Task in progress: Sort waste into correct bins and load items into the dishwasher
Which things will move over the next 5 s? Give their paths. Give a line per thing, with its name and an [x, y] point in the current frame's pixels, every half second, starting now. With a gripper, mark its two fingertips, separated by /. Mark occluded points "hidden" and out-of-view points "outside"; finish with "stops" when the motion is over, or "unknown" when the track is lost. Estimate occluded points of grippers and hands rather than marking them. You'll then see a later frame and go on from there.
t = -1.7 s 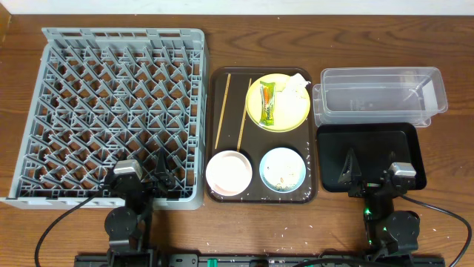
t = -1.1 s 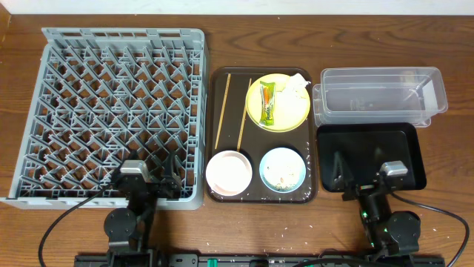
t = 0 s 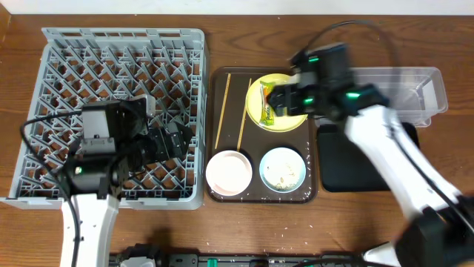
green snack wrapper: [267, 103] [276, 92] [296, 89] [325, 92] [347, 94] stops
robot's left gripper: [160, 139]/[190, 132] [171, 147]/[198, 138] [138, 145]/[177, 149] [132, 151]/[173, 156] [131, 151]/[173, 156] [131, 151]/[172, 156] [131, 151]/[172, 156] [137, 151]/[178, 158] [161, 159]/[192, 153] [196, 163]/[219, 166] [216, 167]/[233, 170]
robot's right gripper: [268, 99]/[294, 97] [272, 109]/[272, 109] [351, 78]/[351, 78] [340, 77]/[354, 87] [274, 85]/[299, 84] [291, 95]/[291, 95] [358, 74]/[365, 80] [330, 84]/[347, 91] [294, 120]/[321, 122] [293, 124]/[322, 126] [292, 130]/[317, 131]

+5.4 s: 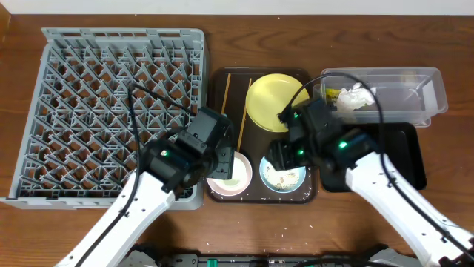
light blue bowl: [282, 170] [285, 168] [288, 166] [292, 162] [307, 149] [333, 138] [344, 137] [334, 135] [324, 141] [313, 147] [298, 153]
rice and food scraps: [282, 173] [285, 171] [288, 170] [292, 166] [309, 153] [343, 146] [355, 163] [355, 162] [355, 162] [355, 160] [353, 155]
robot's left gripper: [209, 159]/[231, 161] [202, 158]/[228, 161] [200, 161]/[227, 164] [200, 161]/[226, 164] [199, 161]/[228, 164] [199, 161]/[228, 164] [199, 161]/[228, 164] [199, 161]/[228, 164] [198, 162]/[227, 165] [191, 156]/[220, 157] [194, 159]/[220, 160]
robot's right gripper: [265, 157]/[283, 153] [255, 166]/[269, 168] [268, 159]/[268, 159] [272, 163]/[272, 163] [281, 145]/[281, 145] [329, 132]/[329, 132] [344, 128]/[344, 128] [334, 128]/[334, 128] [331, 121]/[331, 121] [279, 156]/[279, 156] [259, 149]/[274, 145]

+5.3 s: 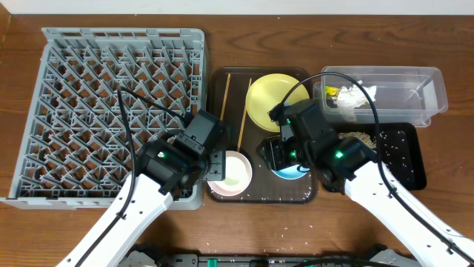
white cup: [230, 172] [230, 172] [235, 168] [252, 143] [249, 141] [241, 144] hidden hidden hidden hidden [96, 179]
robot's left gripper: [196, 163]/[220, 163] [166, 158]/[197, 150] [181, 153]/[208, 143] [219, 135]/[238, 137] [233, 144]/[242, 147] [237, 147]/[243, 150] [178, 161]/[201, 151] [88, 185]/[107, 161] [82, 192]/[99, 163] [154, 159]/[185, 148] [232, 142]/[260, 150]
robot's right gripper: [258, 150]/[273, 146] [241, 167]/[248, 164] [245, 166]/[245, 166] [278, 111]/[278, 111] [249, 133]/[249, 133] [240, 134]/[240, 128] [275, 130]/[291, 128] [268, 144]/[289, 137] [269, 145]/[290, 138] [256, 158]/[277, 153] [294, 145]/[318, 149]

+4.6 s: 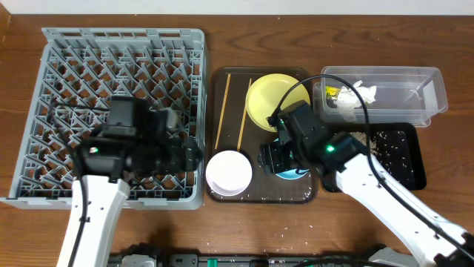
light blue bowl: [290, 157] [290, 157] [284, 159] [249, 145] [194, 121] [139, 96] [153, 104] [166, 111] stops
pale pink bowl: [229, 173] [229, 173] [229, 173] [229, 173] [229, 173] [229, 173] [229, 173] [229, 173] [253, 168] [255, 168] [256, 157]
robot's left gripper: [169, 161]/[201, 155] [247, 144]/[271, 153] [271, 154]/[272, 154] [201, 113]/[202, 113] [106, 93]/[107, 93] [125, 92]/[130, 92] [148, 106]/[172, 108] [222, 158]/[223, 158] [268, 171]/[274, 173] [221, 168]/[237, 172] [242, 170]/[243, 171]
robot's right gripper: [257, 159]/[278, 155] [309, 137]/[339, 145] [325, 139]/[358, 150] [324, 138]/[359, 150] [324, 132]/[359, 144] stops

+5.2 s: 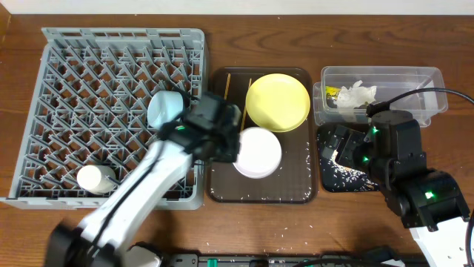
pale pink bowl: [257, 153] [153, 125] [101, 106] [112, 109] [126, 110] hidden hidden [147, 113] stops
robot's left gripper: [235, 150]/[236, 150] [115, 124]/[117, 124] [91, 104]/[92, 104] [108, 103]/[109, 103] [123, 102]/[140, 105] [142, 114]/[159, 112] [114, 113]/[120, 112] [125, 123]/[146, 117] [145, 123]/[159, 121] [164, 116]/[186, 114] [198, 120]/[221, 121]
robot's right gripper: [324, 132]/[360, 144] [324, 132]/[360, 144] [324, 132]/[360, 144] [324, 132]/[360, 144] [324, 133]/[361, 145] [324, 133]/[361, 146] [324, 134]/[360, 146] [324, 133]/[360, 145] [320, 133]/[356, 145] [300, 134]/[331, 135] [290, 133]/[317, 133]

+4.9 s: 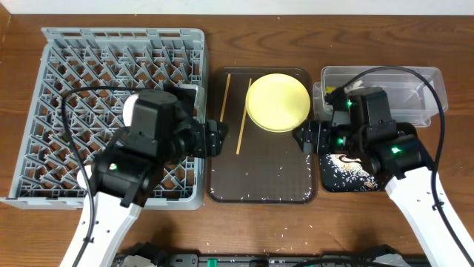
wooden chopstick: [222, 111] [222, 111] [224, 113] [227, 118] [217, 122] [197, 122] [195, 121] [196, 120] [196, 120] hidden hidden
wooden chopstick: [244, 116] [244, 116] [244, 116] [244, 116] [244, 116] [244, 116] [244, 116] [244, 116] [237, 106] hidden hidden
robot's left gripper: [199, 124]/[226, 127] [218, 108]/[233, 110] [220, 108]/[230, 110] [225, 115]/[226, 116] [223, 107]/[224, 107] [185, 117]/[191, 117] [227, 109]/[239, 112] [236, 123]/[248, 125] [238, 126]/[239, 126] [197, 115]/[198, 115] [197, 118]/[208, 119]

